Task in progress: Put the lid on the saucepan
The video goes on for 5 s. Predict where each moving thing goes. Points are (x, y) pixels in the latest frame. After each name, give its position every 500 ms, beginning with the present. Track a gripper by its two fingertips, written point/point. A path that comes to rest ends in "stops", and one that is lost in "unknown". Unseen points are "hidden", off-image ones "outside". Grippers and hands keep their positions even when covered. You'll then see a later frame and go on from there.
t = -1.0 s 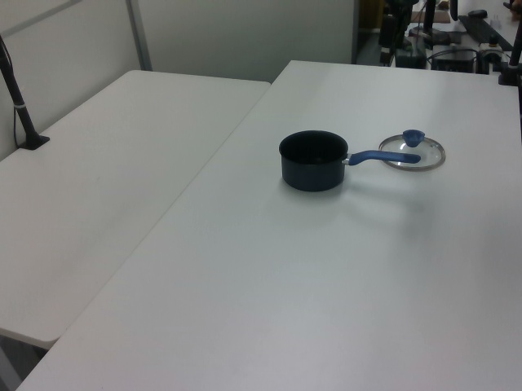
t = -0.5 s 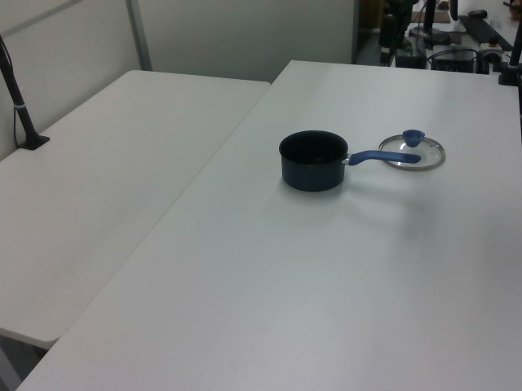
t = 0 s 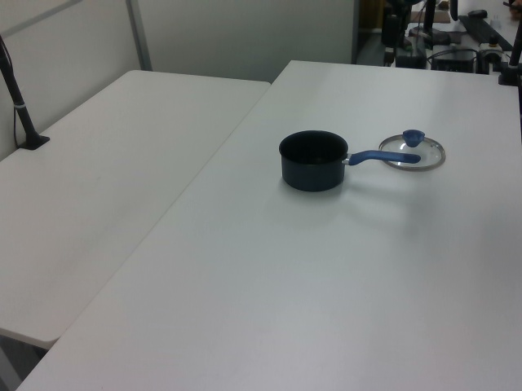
glass lid with blue knob: (412, 152) (412, 152) (412, 152) (412, 152) (412, 152) (419, 137) (402, 95) (344, 104) (317, 131) (308, 145) (308, 147)
gripper: (398, 47)/(390, 62) (427, 66)/(427, 83) (428, 105)/(423, 121) (421, 121)/(413, 132) (412, 137)/(405, 150) (420, 133)/(416, 139) (402, 85)/(397, 90) (340, 104)/(329, 108) (321, 126)/(308, 130) (312, 141)/(299, 144) (317, 130)/(290, 137)

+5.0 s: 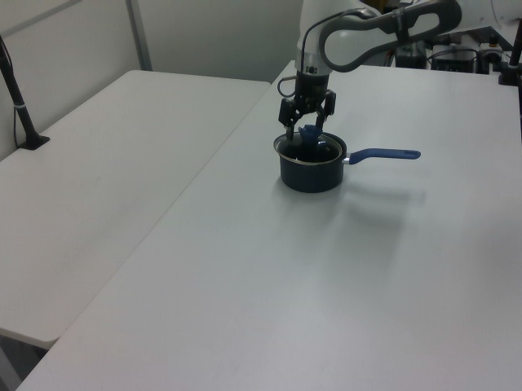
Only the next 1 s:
gripper: (317, 132)/(290, 138) (357, 70)/(328, 76) (412, 38)/(388, 46)

